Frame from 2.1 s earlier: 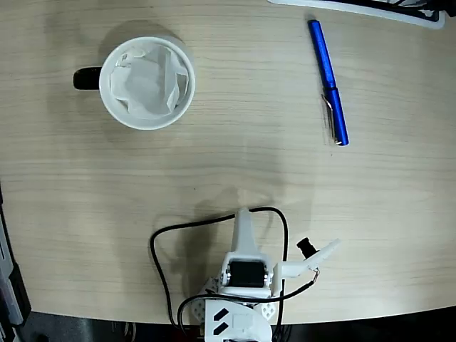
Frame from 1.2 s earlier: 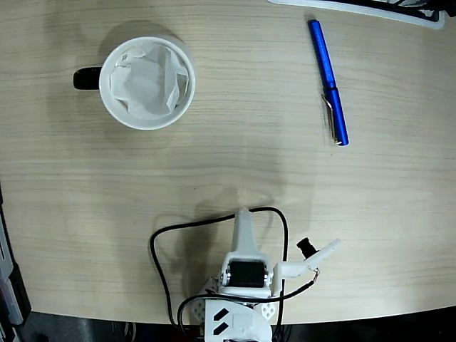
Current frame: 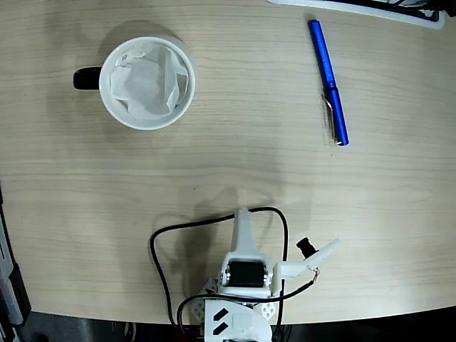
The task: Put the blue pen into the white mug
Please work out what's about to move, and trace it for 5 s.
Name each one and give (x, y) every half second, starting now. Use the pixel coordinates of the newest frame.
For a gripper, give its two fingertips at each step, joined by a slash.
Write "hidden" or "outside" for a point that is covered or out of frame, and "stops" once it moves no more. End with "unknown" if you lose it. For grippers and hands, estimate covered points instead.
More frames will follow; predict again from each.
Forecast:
gripper: (241, 211)/(241, 211) (243, 210)/(243, 210) (251, 208)/(251, 208) (265, 195)/(265, 195) (306, 146)/(313, 142) (305, 143)/(316, 139) (321, 134)/(338, 129) (339, 128)/(362, 123) (335, 125)/(358, 120) (319, 119)/(344, 112) (323, 119)/(339, 115)

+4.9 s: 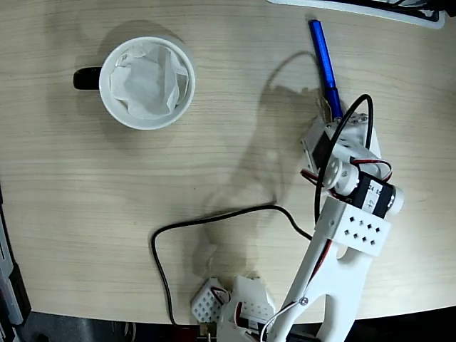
blue pen: (329, 84) (330, 87) (330, 89) (339, 97) (349, 106) (348, 107) (351, 106) (342, 86) (225, 122) (171, 143) (171, 128)
gripper: (322, 119)/(340, 114) (325, 119)/(334, 117) (331, 123)/(339, 121) (350, 134)/(360, 131) (362, 139)/(372, 136) (360, 140)/(367, 135) (377, 138)/(379, 134) (372, 127)/(365, 126) (252, 157)/(239, 160) (193, 167)/(180, 170) (189, 144)/(177, 146)

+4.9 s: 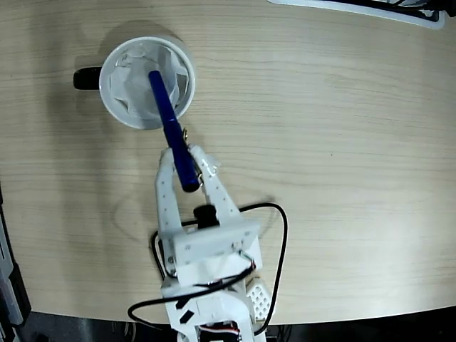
blue pen: (173, 132) (160, 108) (160, 112) (166, 109) (169, 107) stops
gripper: (191, 148)/(179, 150) (189, 133)/(136, 144) (185, 152)/(177, 154) (222, 188)/(222, 188) (267, 184)/(267, 184) (259, 204)/(259, 204) (255, 213)/(255, 213) stops

